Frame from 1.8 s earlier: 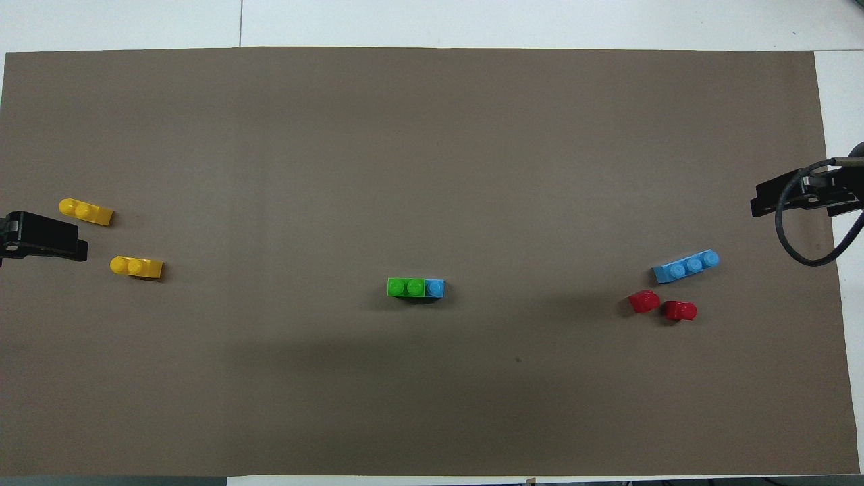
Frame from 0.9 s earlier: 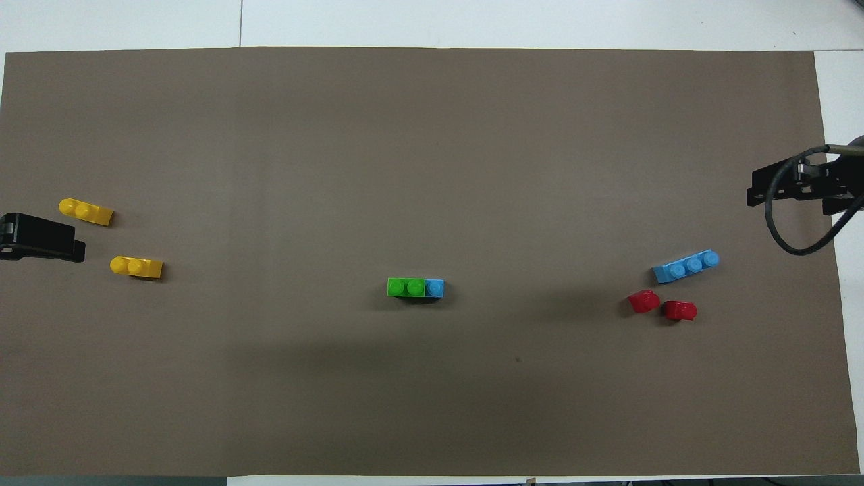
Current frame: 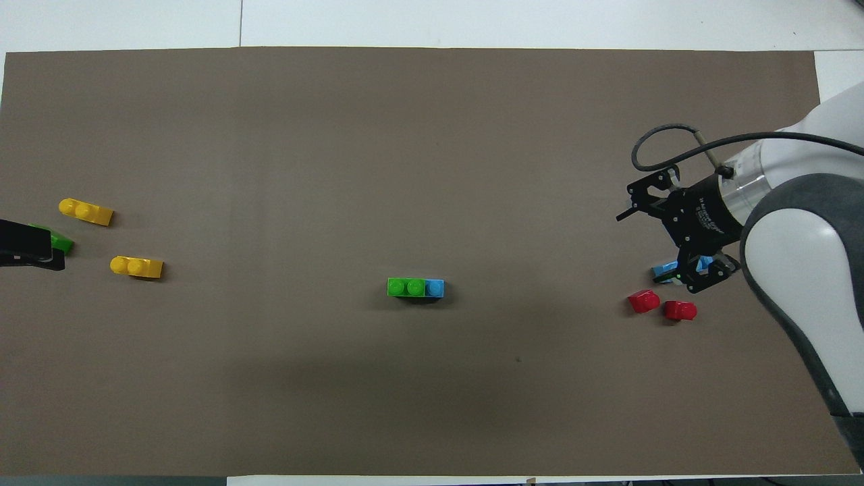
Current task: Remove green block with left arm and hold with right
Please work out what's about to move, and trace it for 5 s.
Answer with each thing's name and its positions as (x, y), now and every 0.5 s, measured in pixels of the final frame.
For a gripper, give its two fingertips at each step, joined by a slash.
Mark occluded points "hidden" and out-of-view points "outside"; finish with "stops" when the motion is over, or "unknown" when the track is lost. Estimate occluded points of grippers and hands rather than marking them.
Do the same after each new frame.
robot's left gripper: (52, 259)/outside (85, 265)/(7, 302) (159, 266)/(102, 323) (234, 260)/(213, 327) (294, 252)/(290, 313) (341, 235)/(348, 290) (357, 232)/(366, 283) (380, 248)/(387, 299) (390, 263)/(399, 314) (402, 276)/(409, 326) (397, 273)/(406, 322)
robot's right gripper: (658, 274)/(623, 218) (569, 285)/(557, 228) (516, 298)/(514, 242) (493, 317)/(492, 263) (484, 321)/(486, 268) (475, 325)/(476, 274) (464, 326)/(464, 276) (452, 315)/(453, 266) (440, 315)/(440, 267) (437, 315)/(437, 267) (436, 307)/(437, 273)

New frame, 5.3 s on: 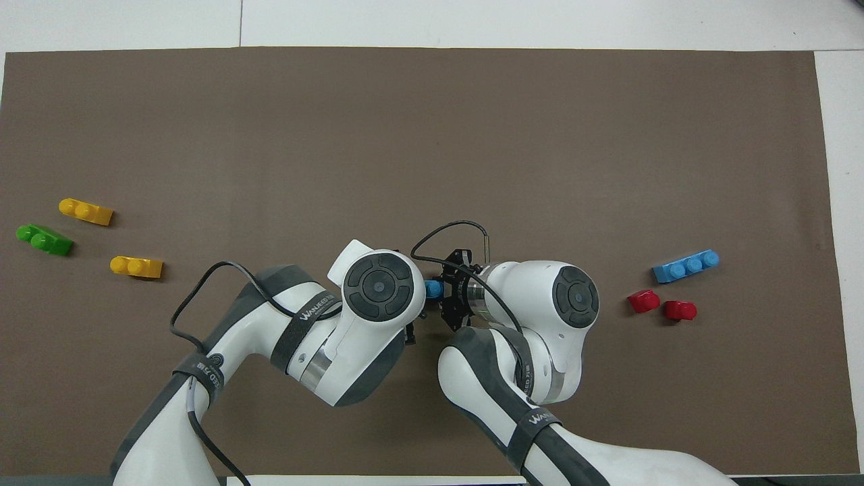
bright green block: hidden (413, 285) (411, 284) (349, 267) (249, 240) (188, 245) (168, 242) (165, 233) (173, 225) stops
long blue block: (416, 289) (418, 287) (420, 285) (438, 272) (467, 251) (543, 229) (599, 228) (616, 231) (623, 234) stops
robot's left gripper: (396, 272)/(405, 321) (398, 276)/(403, 308) (398, 277)/(401, 295) (368, 255)/(373, 275) (235, 225)/(238, 248) (169, 228)/(164, 249) (159, 222)/(151, 241) (154, 214)/(146, 232) (167, 206)/(159, 222) (169, 202)/(160, 217) (169, 198)/(156, 218)
robot's right gripper: (437, 297)/(437, 279) (440, 294)/(440, 277) (440, 294)/(440, 277) (442, 290)/(443, 273) (474, 266)/(473, 247) (566, 232)/(563, 213) (625, 233)/(621, 216) (635, 234)/(632, 216) (639, 239)/(636, 222) (639, 241)/(635, 224) (637, 247)/(631, 217)

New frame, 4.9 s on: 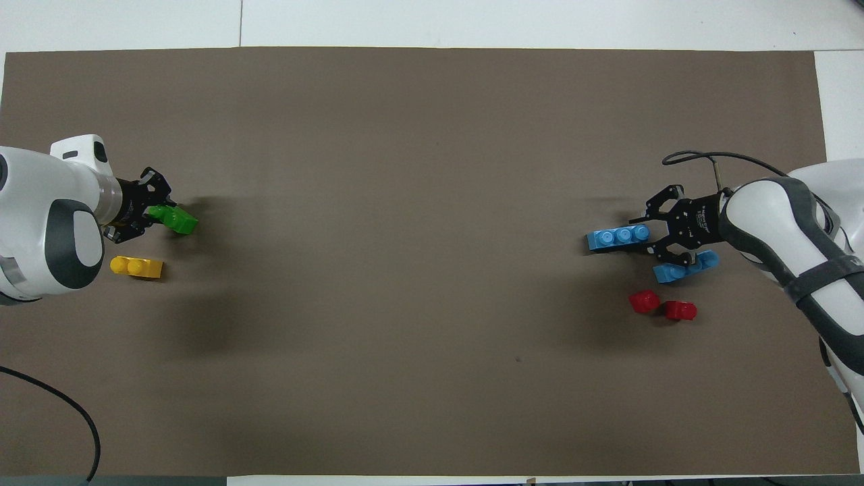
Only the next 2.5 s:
robot's left gripper: (167, 201)/(157, 216) (176, 178)/(148, 216) (155, 166)/(113, 204) (120, 196)/(55, 215) (88, 227)/(12, 236) (82, 244)/(3, 251)
robot's right gripper: (635, 245)/(631, 222) (659, 244)/(647, 198) (696, 243)/(668, 190) (730, 251)/(678, 212) (770, 242)/(701, 236) (786, 231)/(715, 233)

